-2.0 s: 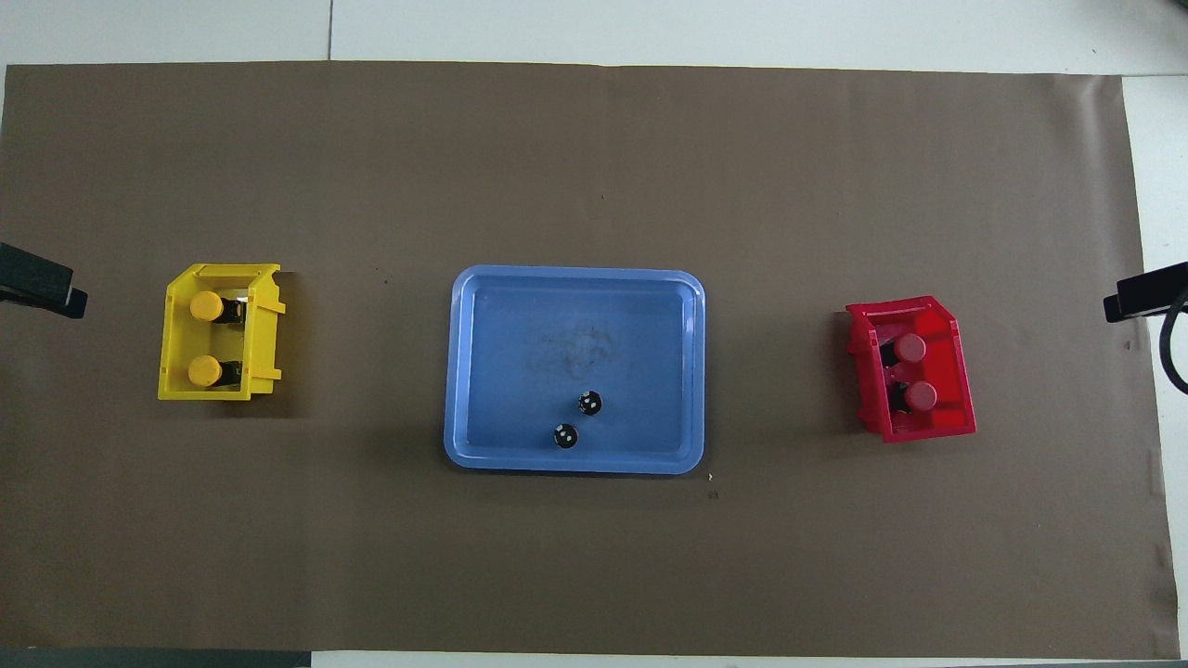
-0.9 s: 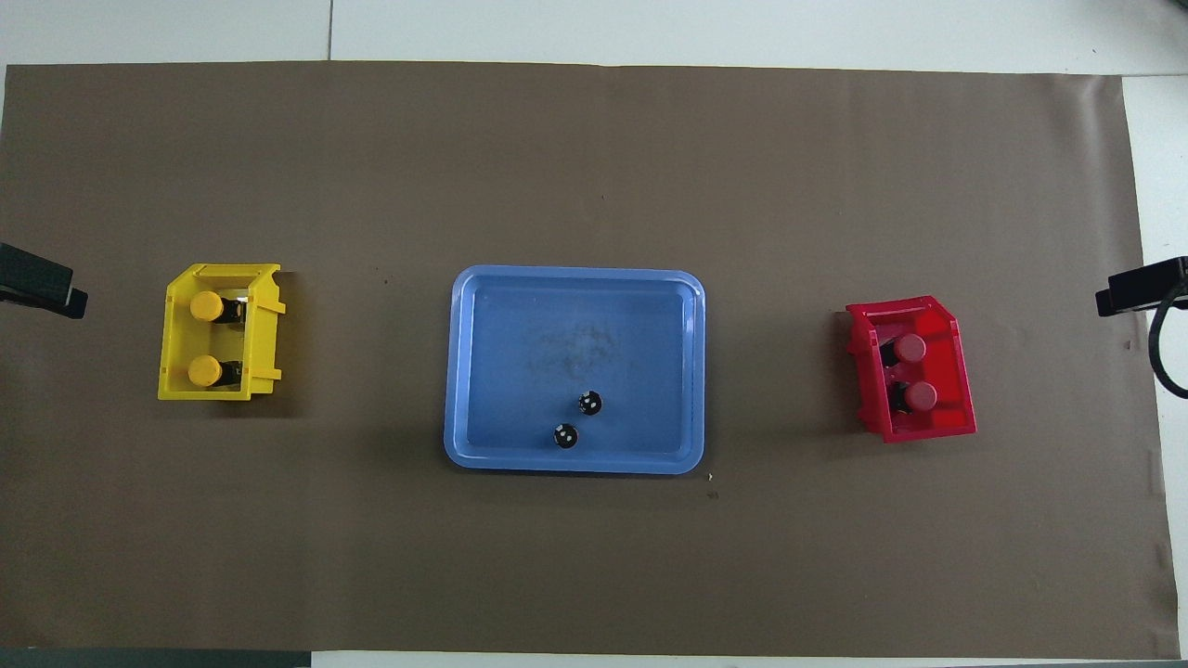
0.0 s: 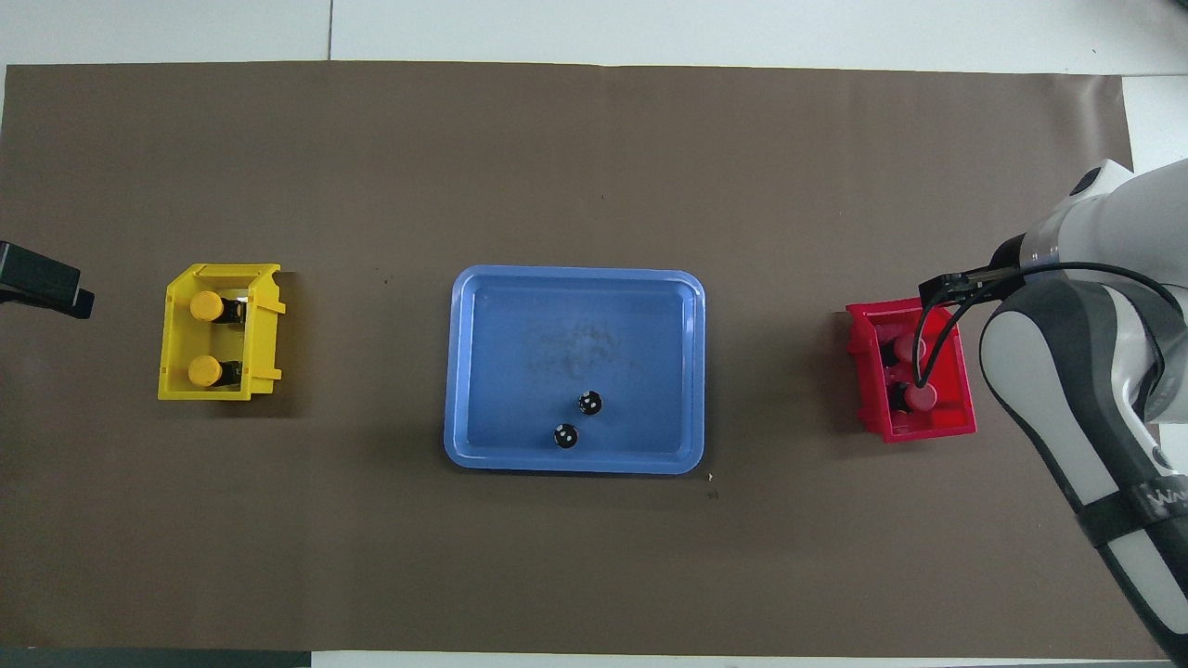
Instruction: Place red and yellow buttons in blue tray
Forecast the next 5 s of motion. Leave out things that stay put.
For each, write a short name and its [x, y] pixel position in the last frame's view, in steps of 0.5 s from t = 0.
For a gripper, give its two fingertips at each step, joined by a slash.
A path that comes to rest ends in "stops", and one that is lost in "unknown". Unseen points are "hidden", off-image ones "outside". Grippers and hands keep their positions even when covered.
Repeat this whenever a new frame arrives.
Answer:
red push button: [906, 349] [906, 349] [906, 349] [906, 349] [906, 349] [915, 338] [852, 275] hidden hidden hidden [585, 334]
robot's left gripper: [78, 304]/outside [76, 288]/outside [114, 286]/[15, 285] [106, 301]/[5, 300] [93, 299]/outside [96, 298]/outside [125, 272]/[32, 278] [198, 271]/[139, 274] [213, 281]/[160, 286] [225, 294]/[174, 298] [221, 302]/[190, 305]
robot's right gripper: [983, 290]/[926, 298] [946, 305]/[896, 313] [934, 323]/[886, 330] [931, 334]/[886, 342] [924, 342]/[890, 347] [951, 319]/[919, 324] [865, 262]/[827, 265] [648, 298]/[614, 295] [602, 321]/[571, 319] [606, 333]/[564, 330] [734, 260]/[654, 252]

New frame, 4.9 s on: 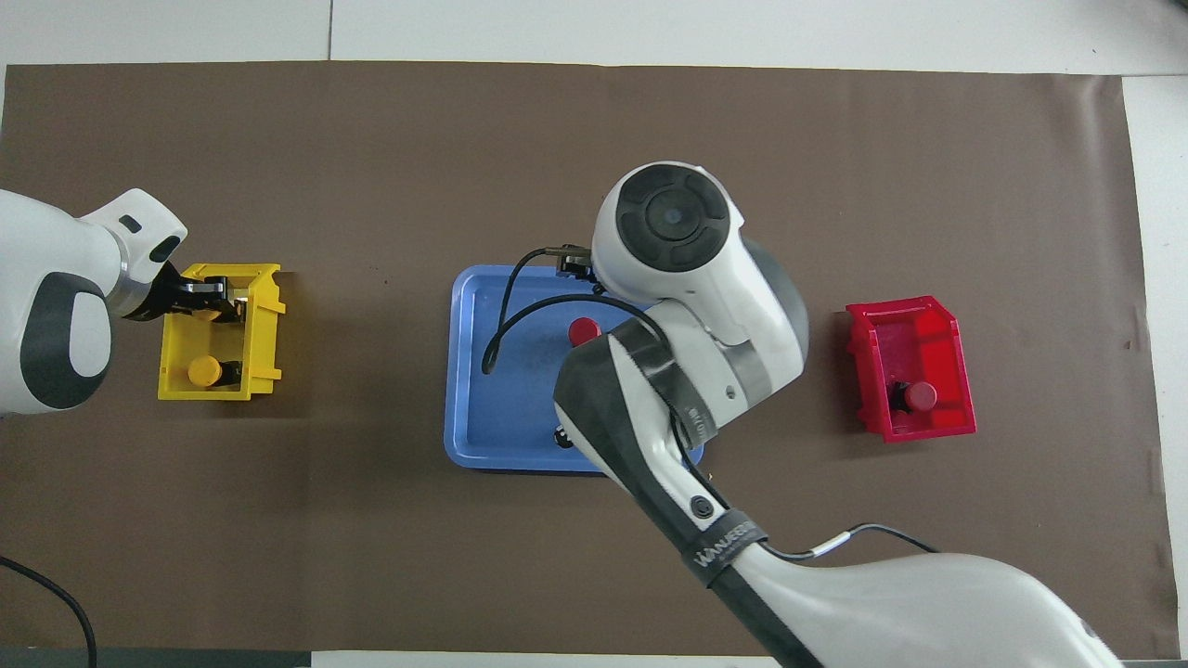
red push button: [915, 397] [915, 397] [915, 397] [915, 397] [915, 397] [915, 397] [916, 396] [931, 367] hidden hidden hidden
yellow push button: [215, 308] [143, 281] [400, 289] hidden hidden [531, 327] stops
robot's left gripper: [222, 302]/[192, 305] [132, 266]/[93, 269] [414, 275]/[380, 283] [509, 304]/[479, 313] [537, 320]/[508, 330] [549, 315]/[488, 334] [342, 287]/[267, 301] [192, 301]/[131, 309] [208, 332]/[164, 336] [217, 345]/[174, 349] [221, 349]/[178, 352]
robot's right gripper: [664, 281]/[589, 272] [970, 296]/[887, 300] [970, 358]/[906, 365] [949, 372]/[898, 377] [945, 376]/[897, 381] [943, 385]/[896, 391] [935, 392]/[899, 396] [952, 364]/[920, 369] [842, 300]/[806, 304] [696, 317]/[664, 318] [666, 329]/[634, 330]

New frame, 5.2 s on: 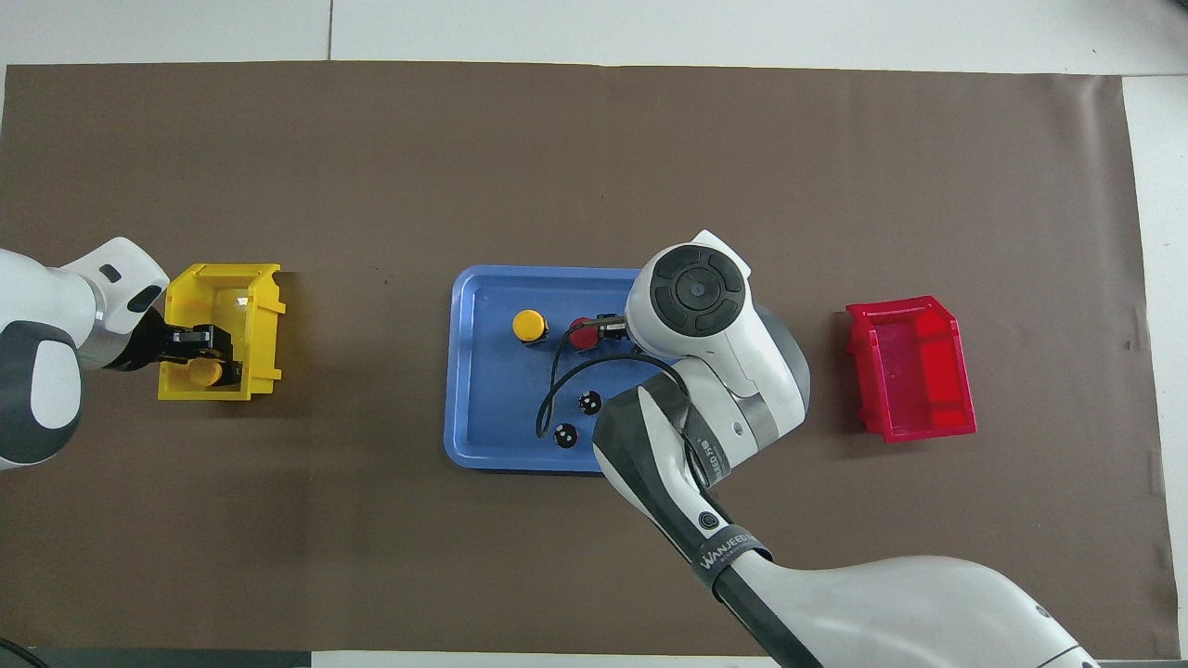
yellow push button: [213, 371] [213, 371] [213, 371] [213, 370] [198, 319] [411, 314] [482, 330] stops
robot's left gripper: [224, 351]/[182, 355] [225, 356]/[184, 359] [223, 360]/[183, 363] [215, 354]/[185, 356] [197, 305]/[161, 307] [417, 297]/[385, 305] [494, 315]/[464, 324] [492, 317]/[464, 327] [497, 307]/[453, 322] [380, 258]/[297, 280] [104, 269]/[2, 275]
robot's right gripper: [674, 326]/[632, 328] [855, 242]/[768, 229] [1123, 266]/[1018, 257] outside/[1146, 289] outside/[1142, 301] stops

